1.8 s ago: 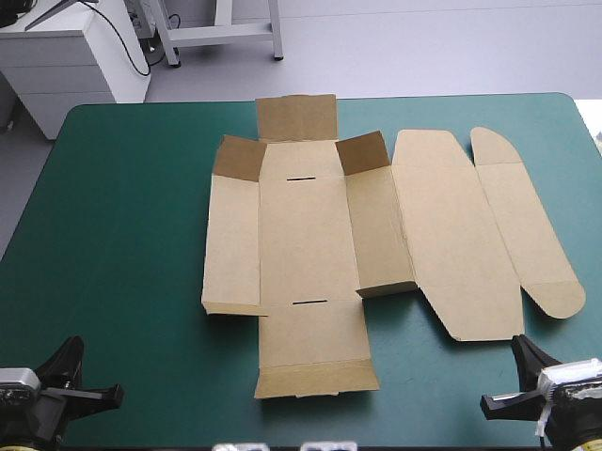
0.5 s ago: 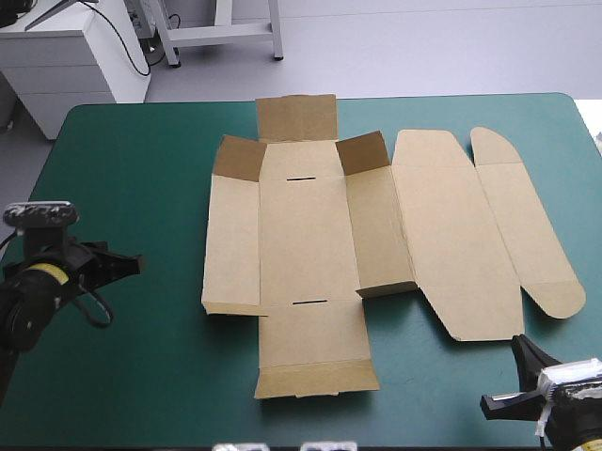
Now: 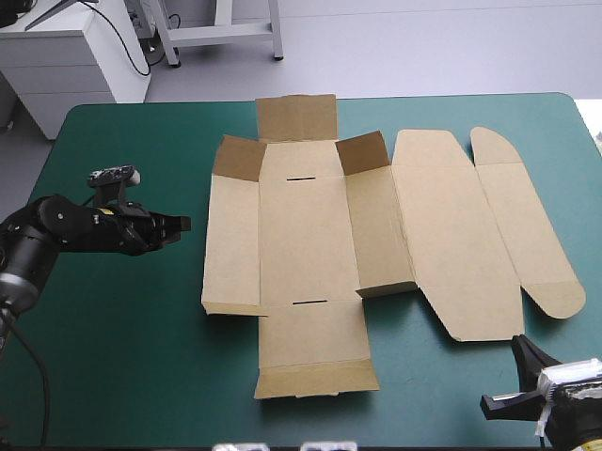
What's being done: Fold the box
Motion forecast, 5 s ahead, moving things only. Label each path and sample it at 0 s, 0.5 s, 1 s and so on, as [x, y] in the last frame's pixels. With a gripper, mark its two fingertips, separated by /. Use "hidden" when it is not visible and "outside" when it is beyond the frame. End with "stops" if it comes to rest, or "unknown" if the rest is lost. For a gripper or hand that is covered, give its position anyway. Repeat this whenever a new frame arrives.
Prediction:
brown cardboard box: [373, 240] [373, 240] [373, 240] [373, 240] [373, 240] [373, 240] [374, 241] [344, 254] [293, 282] [281, 296] [295, 296]
left gripper: [177, 235]/[179, 239] [197, 260]/[197, 267] [211, 261]/[188, 275] [216, 253]/[184, 271] [236, 255]/[203, 273] [254, 261]/[225, 276] [247, 271]/[240, 279] [208, 240]/[203, 245] [198, 157]/[197, 166] [236, 115]/[238, 129] [252, 120]/[253, 135]

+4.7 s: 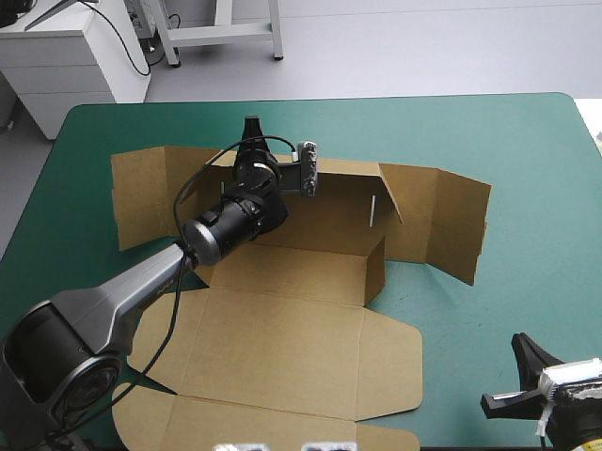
brown cardboard box: [288, 296] [301, 296] [315, 295] [316, 300] [316, 303] [316, 304] [316, 304] [316, 304] [316, 304] [316, 304] [311, 306]
left gripper: [252, 116]/[253, 132] [251, 122]/[253, 137] [250, 127]/[253, 142] [258, 148]/[261, 162] [262, 164]/[264, 178] stops
right gripper: [515, 335]/[522, 334] [515, 335]/[522, 334] [515, 335]/[522, 334] [515, 335]/[522, 334] [515, 335]/[522, 334] [511, 339]/[518, 337] [497, 319]/[503, 315] [467, 216]/[471, 212] [442, 167]/[445, 162] [437, 180]/[440, 175] [436, 213]/[439, 208]

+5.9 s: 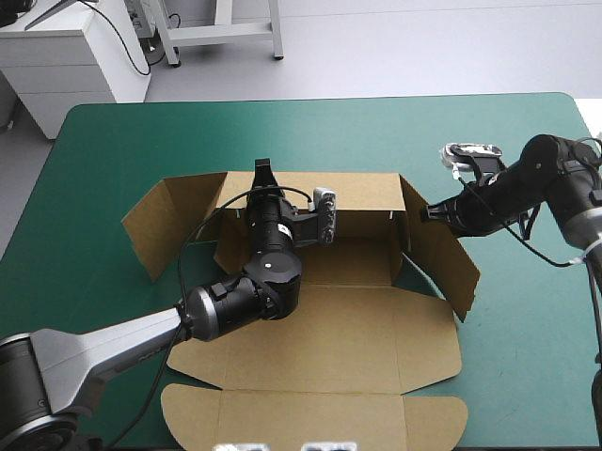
brown cardboard box: [311, 306] [308, 306] [305, 305] [300, 306] [297, 306] [295, 306] [295, 306] [295, 306] [296, 305] [300, 305] [304, 305]
left gripper: [262, 159]/[263, 173] [261, 152]/[262, 166] [259, 145]/[260, 159] [257, 142]/[259, 156] [256, 145]/[259, 159] [259, 148]/[261, 162] [260, 150]/[262, 164] stops
right gripper: [439, 233]/[442, 228] [439, 234]/[442, 229] [439, 234]/[442, 229] [440, 234]/[442, 229] [429, 241]/[431, 234] [414, 249]/[418, 240] [407, 256]/[422, 242] [401, 262]/[426, 243] [392, 265]/[427, 243] [379, 259]/[421, 239] [367, 253]/[414, 235]

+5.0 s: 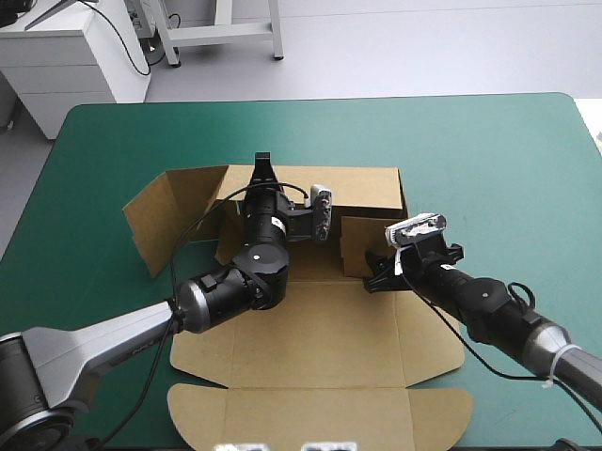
brown cardboard box: [304, 305] [313, 300] [313, 298] [312, 298] [310, 296] [313, 290] [313, 290] [325, 283] [339, 275] [350, 280] [348, 259]
left gripper: [262, 152]/[263, 166] [262, 152]/[263, 166] [261, 152]/[262, 166] [261, 152]/[262, 167] [268, 164]/[268, 195] [273, 179]/[274, 218] [231, 162]/[238, 207] [181, 170]/[185, 201] [129, 183]/[129, 196] [113, 188]/[112, 195] [114, 189]/[113, 197]
right gripper: [366, 253]/[414, 235] [367, 231]/[411, 216] [384, 221]/[401, 215] [387, 219]/[398, 215] [385, 215]/[396, 211] [384, 201]/[394, 197] [383, 201]/[392, 197] [395, 195]/[404, 192] [410, 187]/[418, 185] [418, 192]/[426, 191] [405, 171]/[417, 169]

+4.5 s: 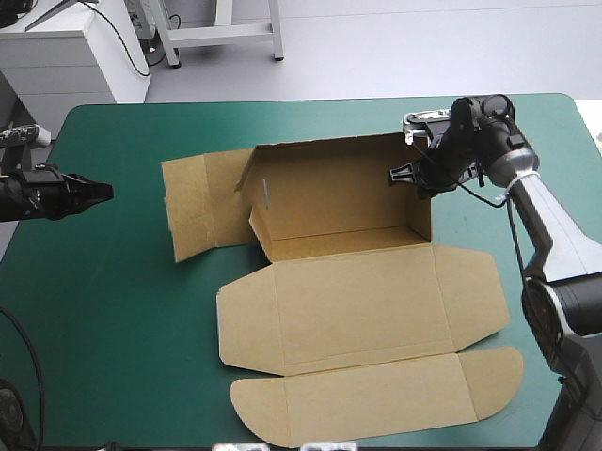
brown cardboard box: [350, 282] [348, 258] [347, 260] [346, 261] [346, 261] [346, 261] [344, 193] [290, 188] [332, 223] [357, 241] [360, 240]
left gripper: [113, 188]/[112, 195] [114, 189]/[113, 196] [112, 190]/[112, 198] [111, 191]/[110, 199] [113, 194]/[112, 203] [116, 198]/[115, 206] [123, 195]/[122, 202] [138, 195]/[138, 202] [203, 181]/[203, 188] [237, 170]/[237, 178] [246, 162]/[239, 178]
right gripper: [419, 195]/[427, 193] [406, 170]/[416, 169] [397, 173]/[430, 172] [394, 186]/[435, 183] [394, 196]/[428, 193] [406, 194]/[419, 191] [435, 126]/[443, 124] [416, 120]/[425, 116] [413, 145]/[422, 141] [412, 159]/[420, 156] [412, 161]/[420, 158]

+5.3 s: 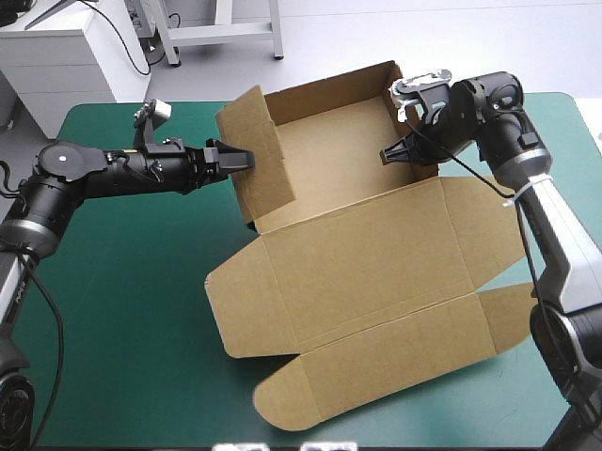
brown cardboard box: [365, 241] [366, 240] [367, 238] [366, 237] [361, 229] [369, 225] [366, 236] [363, 246] [360, 258] [352, 282] [355, 286]
left gripper: [254, 158]/[242, 180] [257, 153]/[245, 179] [266, 163]/[249, 188] [272, 175]/[245, 195] [271, 179]/[237, 191] [261, 180]/[233, 190] [264, 179]/[242, 186] [266, 178]/[251, 182] [270, 178]/[261, 180] [280, 194]/[272, 194] [282, 199]/[274, 200]
right gripper: [414, 162]/[422, 159] [415, 162]/[423, 160] [415, 161]/[423, 158] [408, 157]/[417, 154] [404, 148]/[412, 144] [411, 146]/[420, 142] [416, 158]/[424, 155] [420, 170]/[429, 168] [424, 184]/[432, 183] [419, 212]/[427, 212] [420, 219]/[429, 219]

